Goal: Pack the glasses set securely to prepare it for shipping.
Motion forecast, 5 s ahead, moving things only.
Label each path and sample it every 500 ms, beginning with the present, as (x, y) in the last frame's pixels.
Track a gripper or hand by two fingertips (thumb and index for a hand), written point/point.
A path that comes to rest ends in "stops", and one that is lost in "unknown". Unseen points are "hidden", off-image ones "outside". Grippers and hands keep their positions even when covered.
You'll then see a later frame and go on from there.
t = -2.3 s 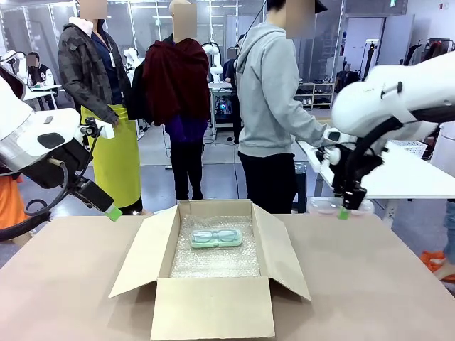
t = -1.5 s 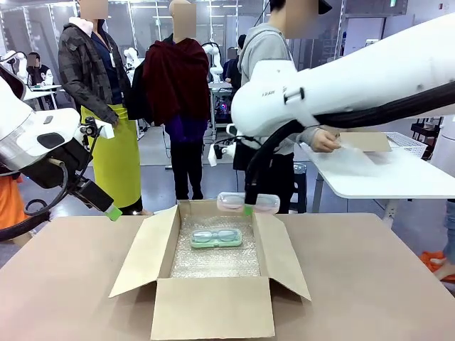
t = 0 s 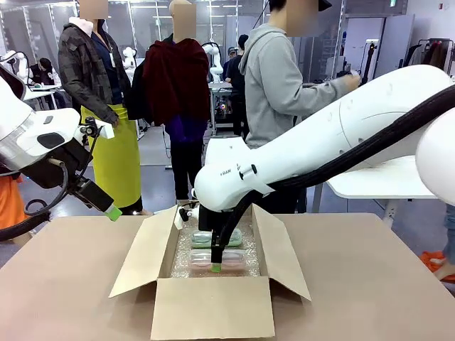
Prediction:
hand on the left: (356, 76)/(360, 80) outside outside outside outside outside outside outside outside (347, 144)/(355, 153) (347, 144)/(355, 153)
robot's right gripper: (217, 258)/(215, 270) (216, 253)/(214, 270) (217, 251)/(214, 270) (217, 251)/(214, 270) (217, 251)/(214, 270) (217, 242)/(215, 261) (227, 221)/(223, 240) (277, 202)/(265, 219) (348, 210)/(328, 225) (364, 210)/(342, 220) (361, 210)/(340, 222)

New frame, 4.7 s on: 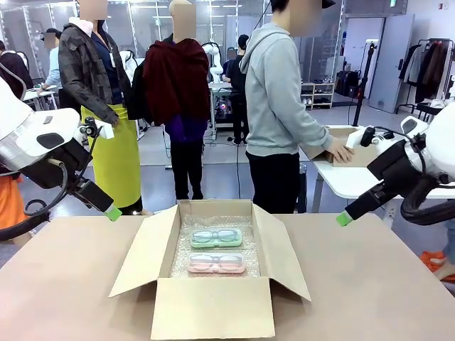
robot's left gripper: (118, 217)/(98, 204) (116, 216)/(95, 205) (112, 217)/(91, 224) (114, 229)/(102, 242) (115, 232)/(104, 245) (116, 232)/(106, 246) (119, 239)/(111, 255) (127, 246)/(122, 263) (134, 243)/(132, 263) (134, 249)/(135, 251) (132, 245)/(133, 247)

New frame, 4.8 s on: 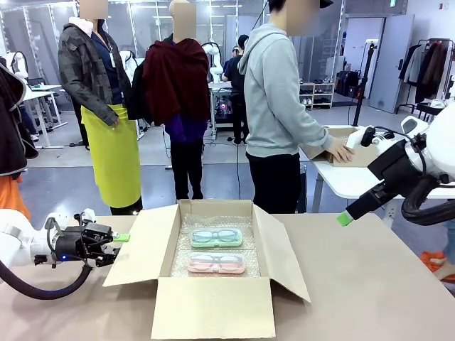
pink glasses case with clear lid: (216, 264) (216, 264) (216, 264) (208, 263) (186, 260) (161, 259) (130, 261) (99, 263) (88, 263) (81, 262) (76, 262)
green glasses case with clear lid: (216, 238) (216, 238) (216, 238) (208, 237) (188, 235) (165, 234) (137, 236) (109, 238) (99, 238) (93, 237) (88, 237)
open cardboard box: (212, 264) (212, 264) (211, 263) (202, 262) (178, 260) (151, 260) (118, 262) (86, 264) (75, 264) (69, 263) (65, 263)
hand on the left: (347, 144)/(355, 153) (347, 144)/(355, 153) (347, 144)/(355, 153) (347, 144)/(355, 153) (347, 144)/(355, 153) (347, 144)/(355, 153) (347, 144)/(355, 152) (347, 144)/(355, 152) (340, 145)/(349, 156) (332, 148)/(340, 162) (325, 149)/(334, 164)
robot's left gripper: (131, 243)/(133, 251) (133, 245)/(133, 246) (133, 246)/(133, 246) (130, 246)/(130, 247) (105, 245)/(105, 245) (69, 243)/(69, 243) (26, 245)/(27, 246) outside outside outside outside

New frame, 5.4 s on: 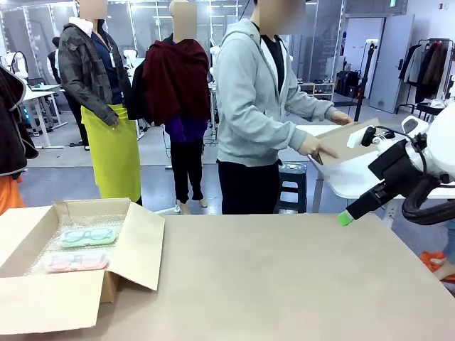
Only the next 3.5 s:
open cardboard box: (348, 144) (328, 136) (313, 148) (268, 186) (211, 247) (210, 253) stops
hand on the left: (323, 144)/(338, 157) (296, 140)/(311, 151) (236, 122)/(242, 151) (216, 152)/(213, 162) (178, 192)/(173, 189) (173, 197)/(166, 195) (176, 197)/(168, 198) (203, 198)/(196, 202)
hand on the right: (346, 124)/(353, 123) outside outside (280, 163)/(287, 167) (248, 193)/(256, 197) (247, 188)/(254, 196) (260, 190)/(262, 196) (294, 179)/(299, 182)
robot's left gripper: outside outside outside outside (36, 210)/(34, 199) (29, 208)/(27, 198) stops

